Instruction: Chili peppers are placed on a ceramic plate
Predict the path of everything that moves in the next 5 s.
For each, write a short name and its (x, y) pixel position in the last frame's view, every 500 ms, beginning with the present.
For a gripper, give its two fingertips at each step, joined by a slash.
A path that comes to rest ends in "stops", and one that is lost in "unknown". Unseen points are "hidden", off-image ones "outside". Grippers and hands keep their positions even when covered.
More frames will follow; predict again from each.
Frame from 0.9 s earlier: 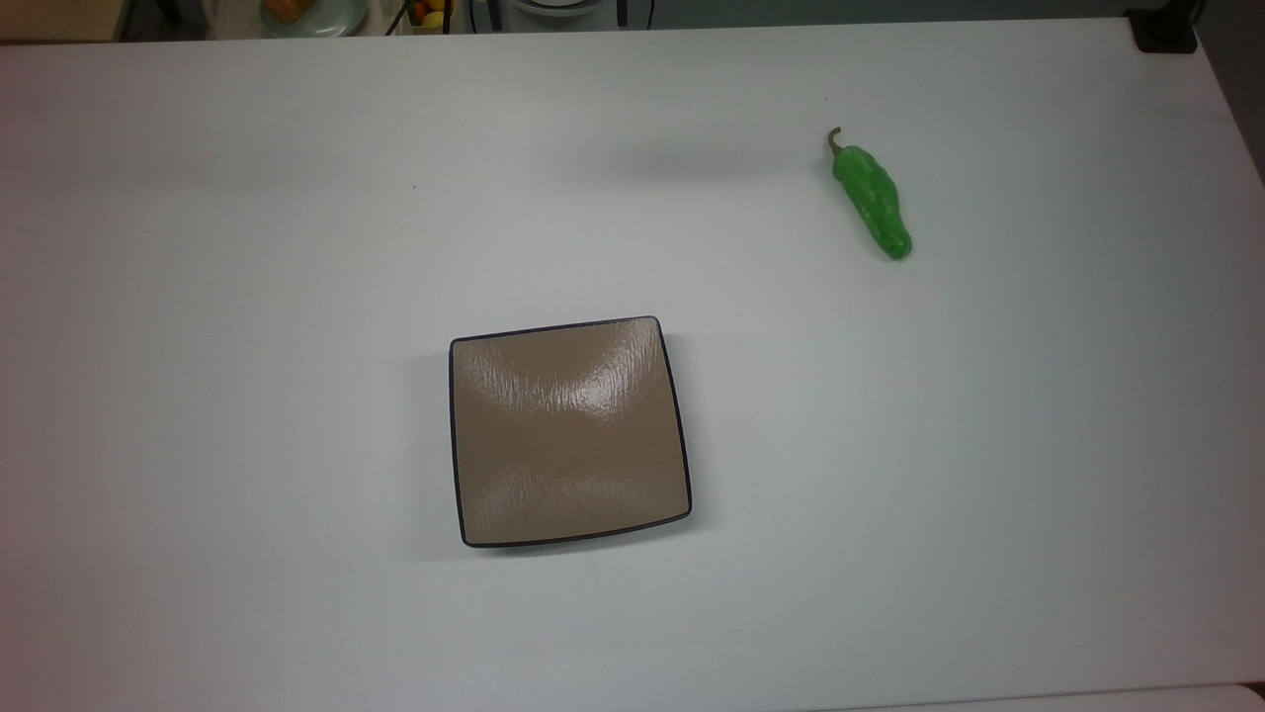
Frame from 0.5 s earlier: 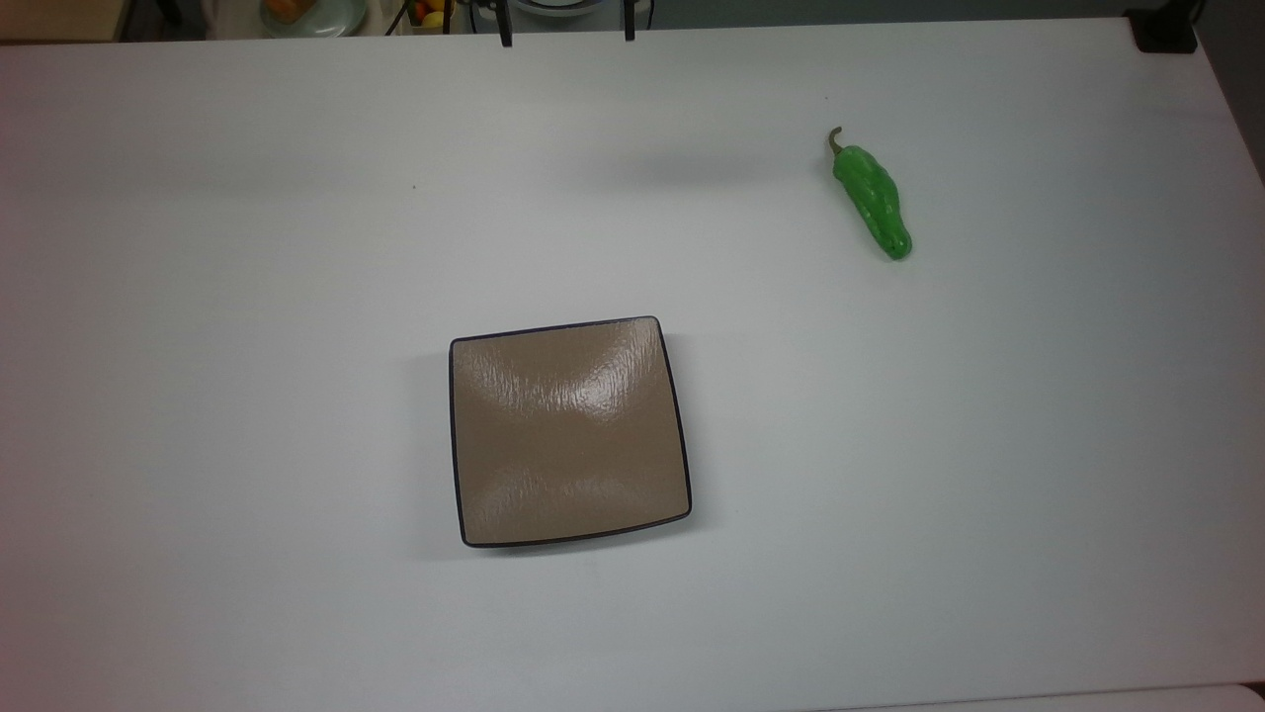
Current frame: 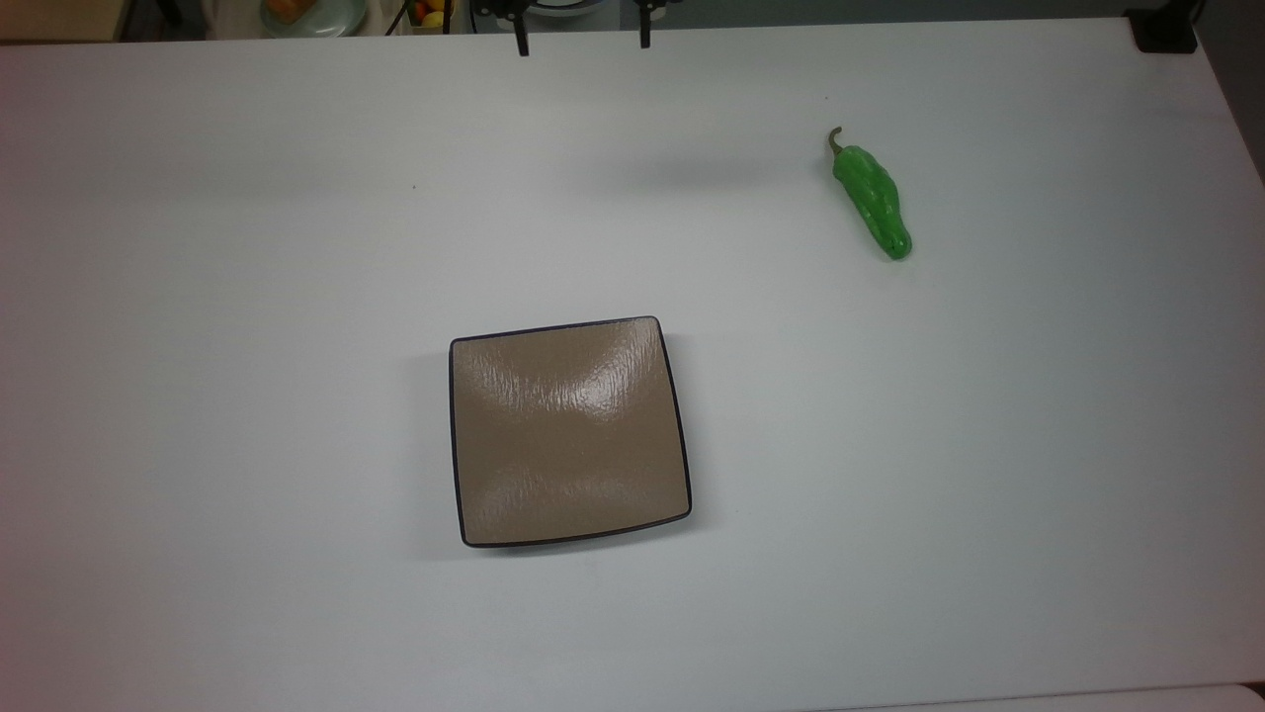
green chili pepper: (872, 198) (872, 198) (872, 198) (872, 198) (872, 198) (872, 198) (871, 198) (870, 199) (868, 200) (848, 182) (744, 177)
gripper: (527, 47)/(637, 40) (652, 39)/(758, 16) (821, 30)/(916, 1) (880, 81)/(966, 51) (857, 132)/(937, 107) (835, 164)/(909, 141) (836, 190)/(906, 166) (841, 193)/(888, 176) (848, 192)/(879, 181) (823, 168)/(859, 158) (719, 150)/(763, 141)

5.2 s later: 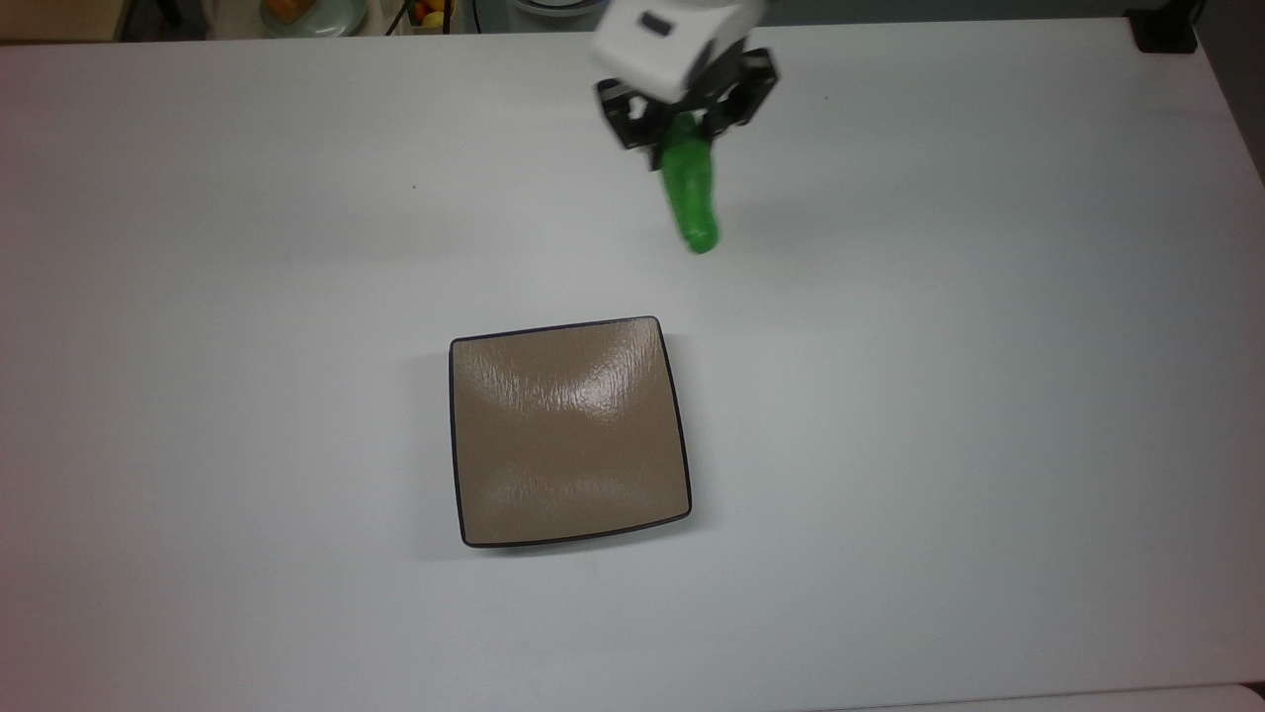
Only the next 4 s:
green chili pepper: (686, 180) (602, 257) (575, 371) (573, 429) (578, 445) (577, 455) (566, 466) stops
gripper: (654, 160)/(700, 151) (573, 241)/(619, 235) (545, 361)/(590, 357) (551, 416)/(595, 412) (557, 432)/(600, 428) (558, 441)/(601, 438) (535, 440)/(623, 433) (517, 342)/(623, 334) (496, 26)/(610, 18)

